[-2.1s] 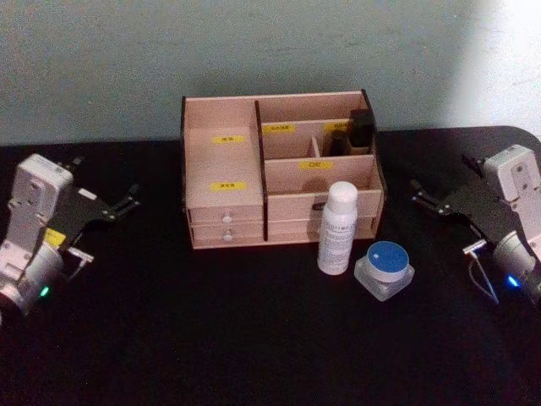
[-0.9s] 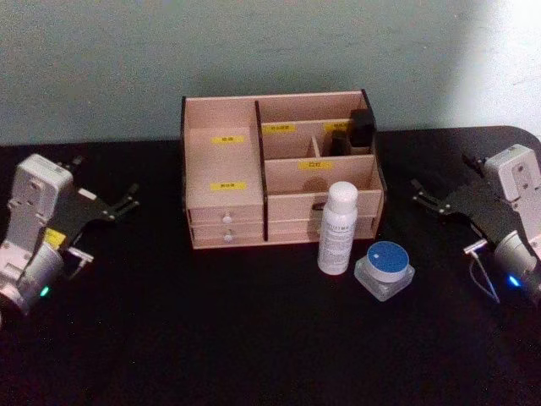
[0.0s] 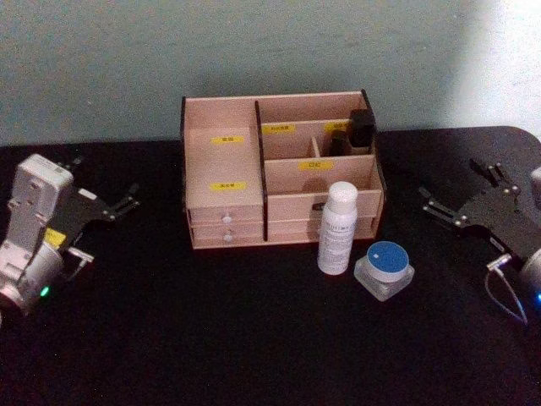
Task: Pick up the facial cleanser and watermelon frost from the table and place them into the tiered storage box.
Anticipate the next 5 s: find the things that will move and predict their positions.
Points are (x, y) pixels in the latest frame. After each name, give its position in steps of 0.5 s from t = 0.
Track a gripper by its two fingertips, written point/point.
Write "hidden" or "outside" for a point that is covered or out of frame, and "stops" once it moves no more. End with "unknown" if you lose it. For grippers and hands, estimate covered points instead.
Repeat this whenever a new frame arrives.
robot's right gripper: (424, 190)/(474, 160) (403, 222)/(449, 187) (369, 248)/(409, 211) (345, 251)/(382, 213) (336, 236)/(373, 201) (326, 236)/(362, 203) (321, 233)/(357, 202) (320, 234)/(355, 203) (320, 234)/(356, 203) (321, 232)/(355, 204) (326, 226)/(348, 208)

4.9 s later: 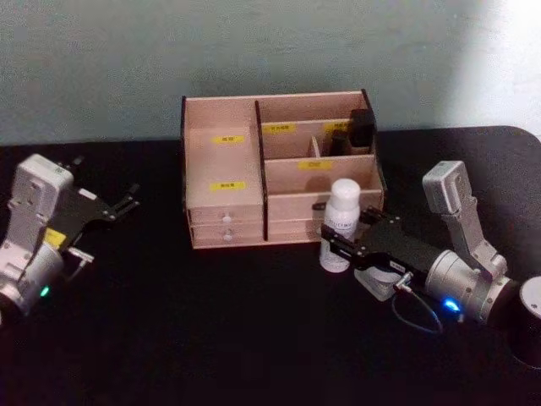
white spray bottle: (340, 225) (340, 225) (341, 216) (348, 189) (352, 157) (347, 123) (330, 116) (317, 109) (307, 102) (299, 100) (295, 105)
robot's right gripper: (326, 227)/(348, 208) (326, 226)/(348, 208) (326, 222)/(348, 204) (332, 202)/(354, 183) (339, 150)/(362, 132) (332, 123)/(357, 106) (315, 117)/(339, 100) (303, 110)/(326, 93) (293, 101)/(317, 84) (285, 101)/(309, 85) (280, 106)/(303, 90)

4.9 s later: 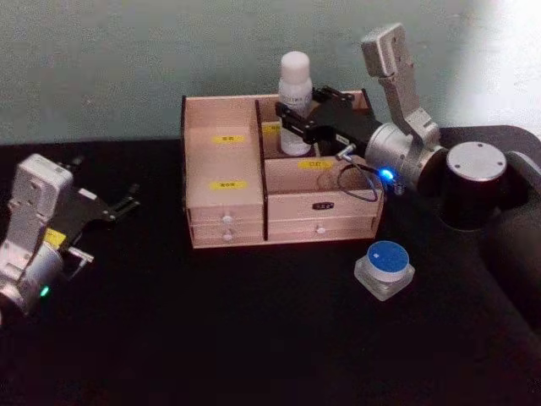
white spray bottle: (295, 103) (294, 110) (294, 119) (296, 124) (296, 132) stops
robot's right gripper: (281, 104)/(304, 88) (280, 111)/(303, 96) (282, 119)/(305, 105) (284, 121)/(306, 107) (282, 123)/(310, 106) (278, 127)/(315, 103) (283, 121)/(322, 97) (312, 118)/(353, 91) (357, 152)/(397, 121) (387, 211)/(423, 176) (397, 258)/(430, 222)

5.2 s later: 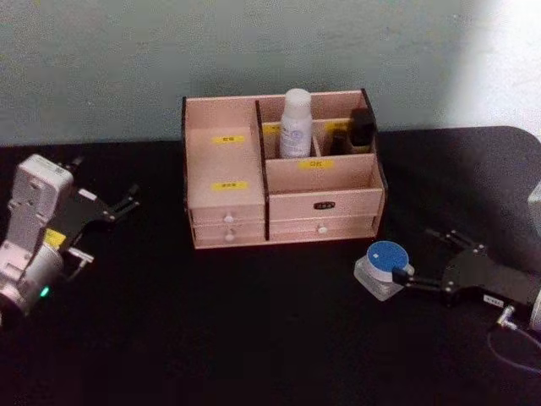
robot's right gripper: (396, 270)/(428, 234) (389, 279)/(420, 244) (382, 280)/(413, 246) (379, 276)/(409, 243) (377, 271)/(407, 238) (375, 273)/(405, 241) (374, 273)/(404, 242) (374, 274)/(404, 243) (374, 273)/(404, 242) (377, 268)/(399, 246) (377, 268)/(399, 246)

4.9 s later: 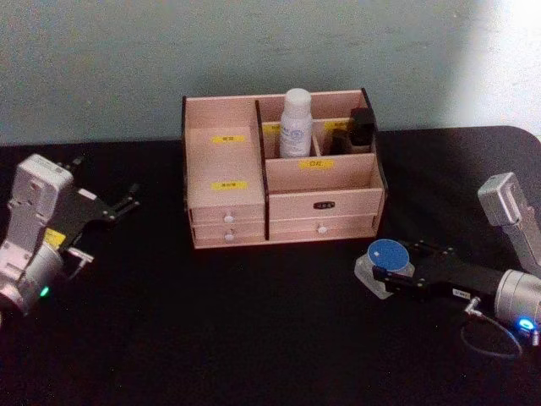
clear cream jar with blue lid: (385, 269) (385, 269) (376, 259) (362, 244) (337, 224) (308, 210) (287, 199) (268, 186) (254, 178) (244, 170) (237, 166)
robot's right gripper: (377, 268)/(399, 246) (377, 268)/(399, 246) (370, 259)/(391, 235) (355, 244)/(375, 218) (334, 225)/(353, 197) (303, 211)/(322, 182) (280, 201)/(299, 171) (260, 187)/(278, 158) (245, 177)/(263, 149) (235, 171)/(254, 144) (228, 167)/(247, 140)

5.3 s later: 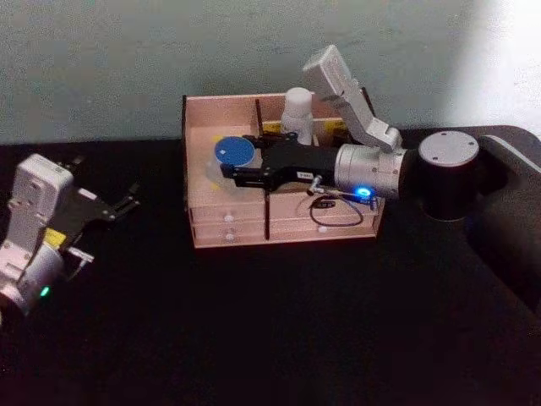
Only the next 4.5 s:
robot's right gripper: (225, 166)/(244, 140) (225, 165)/(244, 140) (225, 164)/(245, 140) (225, 164)/(245, 140) (224, 167)/(248, 138) (223, 169)/(250, 137) (229, 160)/(257, 125) (290, 180)/(317, 141) (397, 144)/(443, 117) (445, 153)/(500, 143)

